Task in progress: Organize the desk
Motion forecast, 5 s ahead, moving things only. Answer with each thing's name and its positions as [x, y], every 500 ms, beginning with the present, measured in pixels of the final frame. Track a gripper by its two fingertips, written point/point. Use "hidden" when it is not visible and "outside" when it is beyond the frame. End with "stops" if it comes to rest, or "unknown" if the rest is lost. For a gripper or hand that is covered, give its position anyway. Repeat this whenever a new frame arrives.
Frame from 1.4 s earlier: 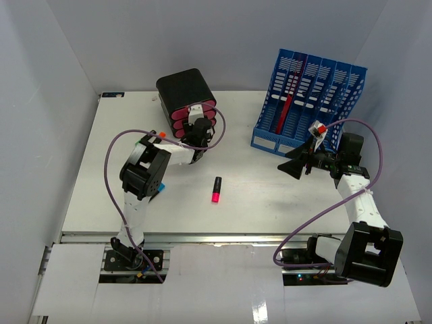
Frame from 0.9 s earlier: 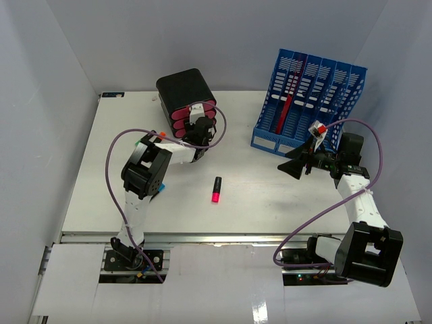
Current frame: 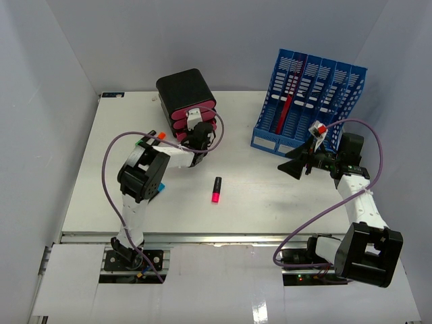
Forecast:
pink highlighter: [217, 190] [217, 190] [217, 190] [217, 190] [217, 190] [217, 189] [216, 180] hidden hidden [200, 144] [200, 144]
pink drawer with black knob: [195, 129] [197, 133] [198, 137] stops
robot's left gripper: [195, 136]/[202, 134] [199, 151]/[206, 150] [197, 157]/[216, 154] [182, 156]/[202, 160] [142, 162]/[165, 167] [140, 165]/[163, 169] [138, 165]/[162, 168] [138, 165]/[162, 168] [142, 165]/[165, 168] [148, 165]/[171, 170] [165, 172]/[186, 179]
robot's right gripper: [278, 165]/[285, 154] [278, 166]/[285, 154] [265, 202]/[263, 179] [243, 212]/[226, 194] [222, 197]/[206, 185] [220, 194]/[214, 190] [217, 187]/[213, 182] [209, 142]/[209, 135] [203, 136]/[204, 127] [203, 144]/[205, 129] [249, 203]/[246, 186]

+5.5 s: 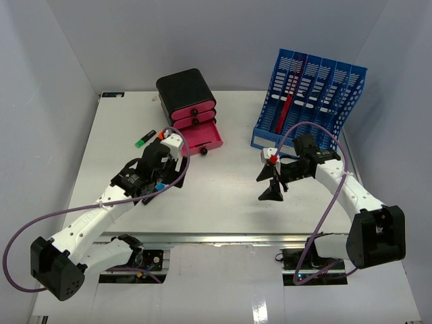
blue highlighter: [153, 194] [153, 194] [153, 194] [153, 194] [153, 194] [152, 194] [155, 196] [160, 194] [180, 177] [196, 151] [191, 136]
robot's left gripper: [161, 167]/[183, 175] [158, 161]/[177, 174] [155, 164]/[171, 180] [155, 177]/[170, 189] [157, 182]/[169, 190] [157, 187]/[166, 193] [160, 188]/[165, 191] [162, 187]/[168, 189] [185, 164]/[190, 164] [191, 142]/[194, 139] [181, 134]/[182, 128]

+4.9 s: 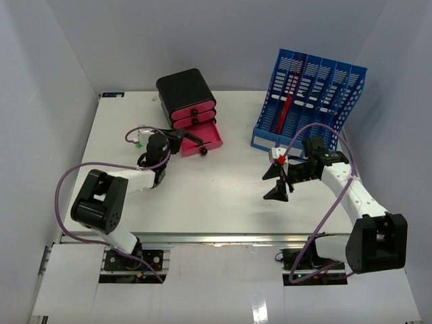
orange highlighter: hidden [157, 142] [157, 142] [157, 142] [157, 142] [157, 142] [157, 142] [158, 143] [159, 151] [171, 157] [189, 152]
robot's left gripper: [183, 134]/[184, 129] [183, 131]/[184, 126] [189, 137]/[192, 125] [153, 121]/[168, 114] [152, 135]/[164, 136] [153, 139]/[164, 141] [153, 139]/[162, 141] [154, 144]/[162, 145] [156, 154]/[161, 154] [171, 165]/[174, 162] [191, 149]/[192, 145]

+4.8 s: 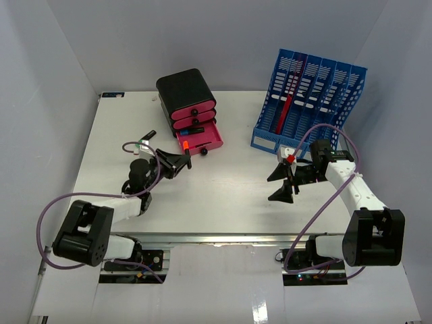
orange highlighter: [188, 155] [192, 149] [195, 143] [198, 139] stops
green highlighter: [145, 139] [145, 139] [145, 139] [145, 139] [145, 139] [145, 139] [145, 139] [146, 140] [149, 141] [176, 149] [190, 143]
robot's left gripper: [187, 159]/[189, 156] [196, 137]/[196, 132] [195, 139]/[196, 133] [197, 141]/[200, 130] [149, 123]/[166, 122] [135, 139]/[150, 142] [135, 136]/[148, 141] [139, 137]/[149, 141] [145, 145]/[150, 146] [169, 148]/[172, 147] [197, 141]/[202, 144]

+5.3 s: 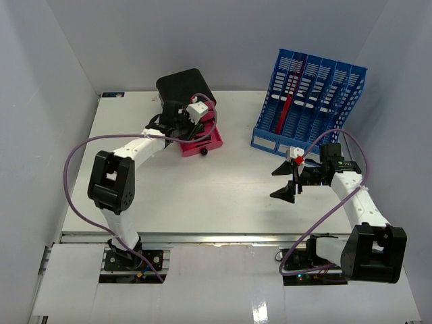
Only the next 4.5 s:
pink drawer with black knob: [199, 138] [199, 138] [199, 138] [199, 138] [198, 137] [195, 130] [192, 125] stops
robot's left gripper: [191, 131]/[195, 135] [190, 128]/[200, 138] [175, 136]/[194, 146] [154, 159]/[175, 166] [147, 157]/[169, 163] [144, 157]/[167, 162] [145, 158]/[167, 162] [148, 158]/[170, 164] [164, 162]/[183, 171] [168, 166]/[185, 176]
robot's right gripper: [269, 194]/[271, 174] [270, 195]/[272, 174] [251, 198]/[242, 176] [210, 166]/[209, 162] [208, 159]/[207, 156] [202, 147]/[201, 137] [199, 143]/[199, 125] [204, 150]/[205, 130] [251, 153]/[260, 133] [273, 182]/[290, 168]

